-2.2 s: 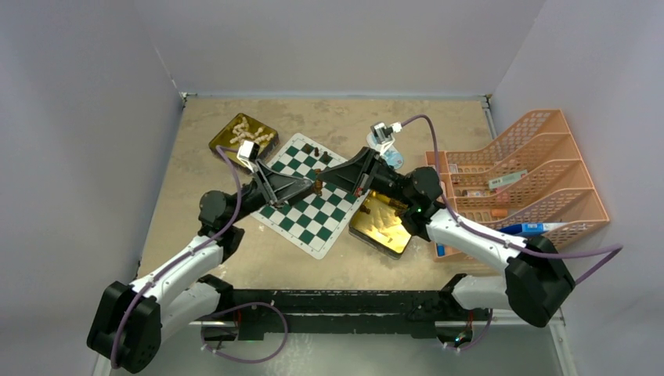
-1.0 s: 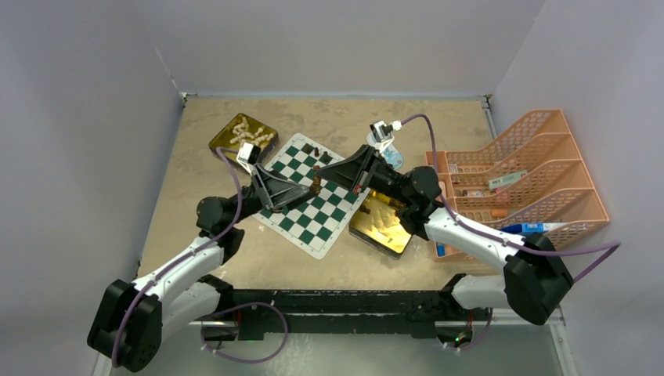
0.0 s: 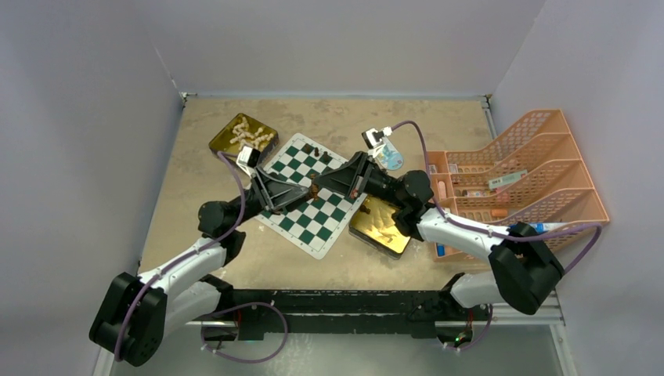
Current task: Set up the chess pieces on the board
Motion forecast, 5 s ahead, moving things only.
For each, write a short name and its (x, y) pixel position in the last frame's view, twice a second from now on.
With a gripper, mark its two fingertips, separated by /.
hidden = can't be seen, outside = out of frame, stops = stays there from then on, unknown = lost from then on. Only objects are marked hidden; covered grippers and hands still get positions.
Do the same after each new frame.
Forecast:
robot's left gripper: (314, 190)/(308, 187) (314, 191)/(309, 189) (309, 191)/(307, 190) (312, 195)/(309, 192) (314, 201)/(311, 196) (318, 203)/(314, 200) (317, 201)/(312, 197) (318, 200)/(313, 197) (317, 199)/(312, 197) (314, 197)/(310, 196) (311, 197)/(309, 196)

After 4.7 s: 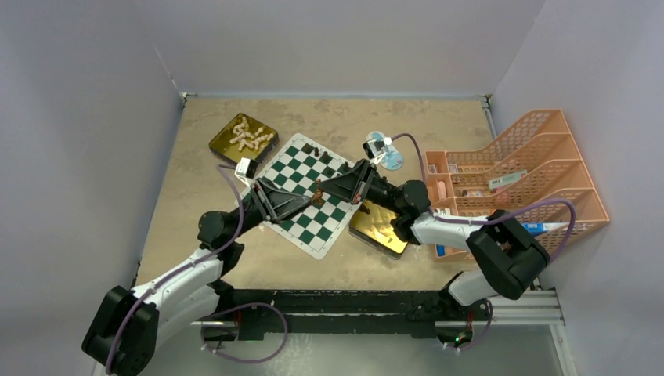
tall brown chess piece: (317, 192) (319, 194) (319, 195) (329, 192) (347, 187) (357, 186) stops
robot's left gripper: (312, 197)/(309, 196) (312, 197)/(311, 196) (313, 198)/(312, 198) (314, 191)/(315, 191) (309, 187)/(311, 187) (295, 214)/(297, 214) (298, 190)/(299, 191) (294, 198)/(298, 199) (291, 201)/(297, 203) (293, 196)/(298, 197) (292, 195)/(295, 196)
robot's right gripper: (317, 184)/(317, 184) (318, 186)/(318, 186) (318, 186)/(318, 186) (326, 188)/(326, 188) (346, 183)/(347, 182) (358, 183)/(358, 183) stops

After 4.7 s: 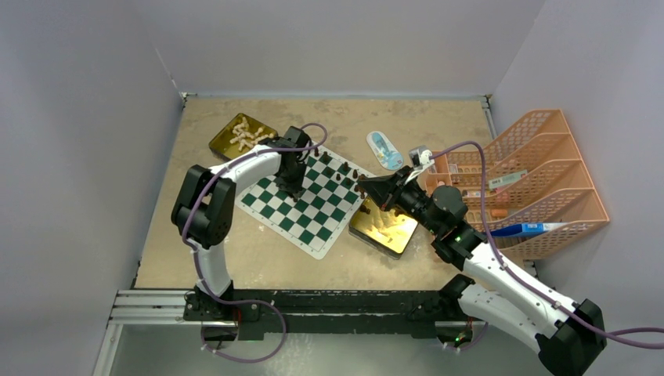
tall brown chess piece: (361, 187) (360, 186) (360, 185) (358, 183) (356, 182) (356, 182) (349, 181) (341, 179) (333, 160) (331, 145) (333, 143)
robot's left gripper: (294, 196)/(297, 196) (293, 184)/(295, 184) (291, 147)/(293, 147) (290, 144)/(293, 144) (291, 148)/(293, 149) (288, 148)/(295, 150) (291, 141)/(301, 142) (302, 138)/(312, 140) (313, 172)/(315, 173) (317, 165)/(314, 164) (333, 163)/(329, 160)
robot's right gripper: (361, 180)/(361, 180) (360, 180)/(360, 179) (359, 180)/(360, 180) (357, 176)/(358, 175) (355, 176)/(356, 176) (355, 176)/(356, 176) (349, 175)/(350, 175) (339, 172)/(339, 172) (333, 154)/(333, 154) (333, 136)/(333, 136) (338, 136)/(338, 136)

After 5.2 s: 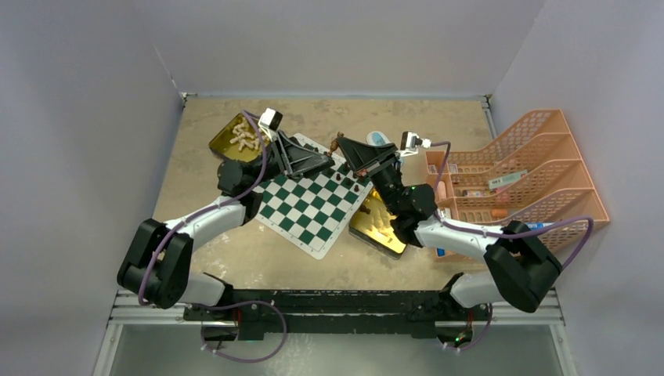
tall brown chess piece: (335, 143) (335, 144) (340, 145) (340, 145) (340, 145) (340, 145) (345, 146) (374, 152) (404, 160) (408, 165) (409, 165)
small dark pawn: hidden hidden hidden hidden hidden hidden hidden (327, 157) (302, 164) (279, 202) (283, 210)
robot's left gripper: (333, 159)/(328, 156) (333, 156)/(329, 153) (333, 155)/(331, 153) (333, 156)/(330, 154) (335, 155)/(332, 152) (337, 156)/(334, 153) (337, 154)/(337, 154) (332, 167)/(332, 167) (298, 162)/(300, 162) (280, 205)/(281, 205) (282, 211)/(284, 211)
robot's right gripper: (338, 137)/(338, 137) (337, 140)/(337, 140) (345, 138)/(345, 138) (344, 139)/(344, 139) (344, 139)/(344, 139) (344, 139)/(344, 139) (345, 141)/(345, 141) (377, 150)/(377, 150) (403, 160)/(403, 160) (406, 165)/(406, 165) (407, 165)/(407, 165)

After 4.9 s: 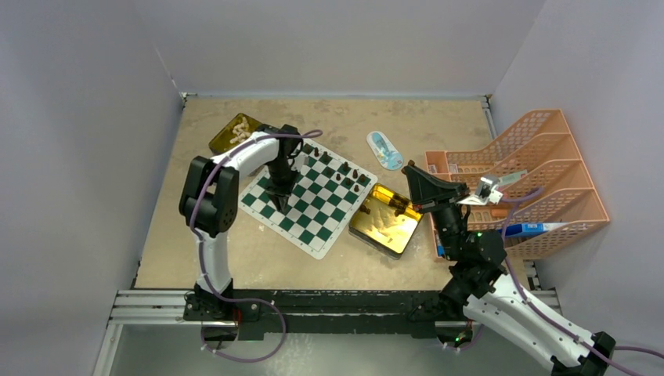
small dark pawn: (282, 210) (285, 213) (285, 213) (286, 212) (286, 212) (286, 212) (286, 212) (287, 208) (293, 186) (298, 163) (300, 156)
robot's left gripper: (282, 210)/(284, 211) (282, 212)/(286, 214) (283, 209)/(288, 211) (284, 210)/(289, 211) (286, 209)/(291, 211) (285, 210)/(289, 211) (286, 210)/(289, 210) (286, 211)/(289, 211) (289, 191)/(291, 192) (301, 155)/(303, 156) (300, 157)/(303, 157)

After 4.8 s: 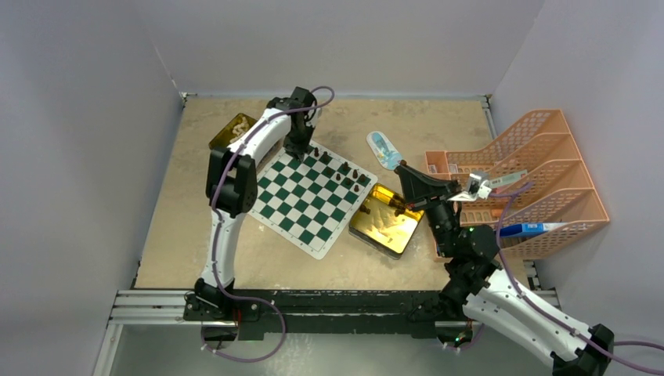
tall brown chess piece: (402, 164) (399, 163) (397, 163) (394, 164) (375, 171) (350, 171) (335, 160) (326, 159) (322, 161) (322, 167) (319, 179)
robot's left gripper: (300, 159)/(302, 159) (301, 156)/(304, 156) (300, 155)/(302, 156) (300, 155)/(306, 157) (308, 130)/(316, 132) (314, 158)/(316, 168) (319, 162)/(317, 171) (324, 163)/(321, 170) (324, 164)/(322, 168) (323, 171)/(323, 173) (320, 180)/(320, 183)
robot's right gripper: (399, 165)/(400, 164) (396, 164)/(396, 164) (396, 164)/(396, 164) (393, 164)/(393, 164) (370, 173)/(371, 172) (350, 170)/(350, 170) (334, 156)/(334, 156) (324, 155)/(324, 155) (320, 159)/(320, 159) (321, 168)/(322, 165) (314, 157)/(320, 148)

